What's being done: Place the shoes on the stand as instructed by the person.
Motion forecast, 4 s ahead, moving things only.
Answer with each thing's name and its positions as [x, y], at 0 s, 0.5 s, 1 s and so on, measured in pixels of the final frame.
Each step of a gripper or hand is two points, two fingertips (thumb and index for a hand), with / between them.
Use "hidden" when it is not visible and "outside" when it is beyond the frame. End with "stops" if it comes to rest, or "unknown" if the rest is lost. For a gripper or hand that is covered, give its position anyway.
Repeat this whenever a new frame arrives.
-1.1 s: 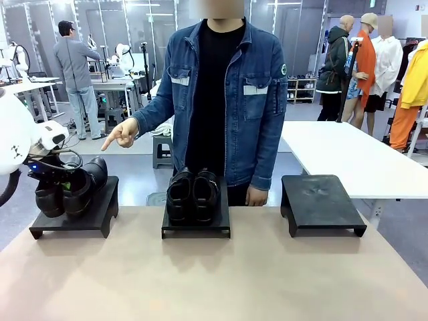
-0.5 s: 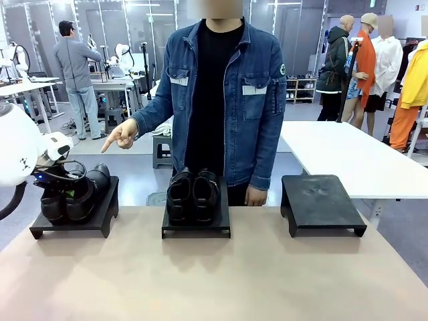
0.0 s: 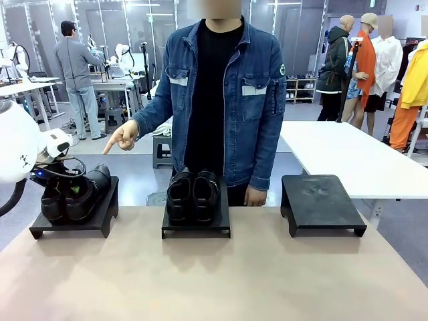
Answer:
human hand on the left: [126, 144]/[104, 154] [128, 146]/[108, 156] [155, 174]/[149, 176] [164, 183]/[161, 185] [168, 187]/[166, 190] [170, 190]/[168, 194] [168, 194]/[166, 196] [166, 196]/[165, 199] [165, 199]/[162, 201]
human hand on the right: [245, 203]/[249, 207] [248, 204]/[252, 208] [250, 204]/[254, 208] [254, 202]/[258, 207] [258, 200]/[261, 205] [259, 199]/[262, 204] [255, 198]/[258, 203] [250, 197]/[253, 202] [240, 194]/[243, 199]
robot's left gripper: [81, 188]/[54, 188] [78, 186]/[51, 186] [77, 186]/[49, 186] [77, 186]/[50, 186] [76, 179]/[48, 180] [36, 172]/[12, 179] outside outside outside

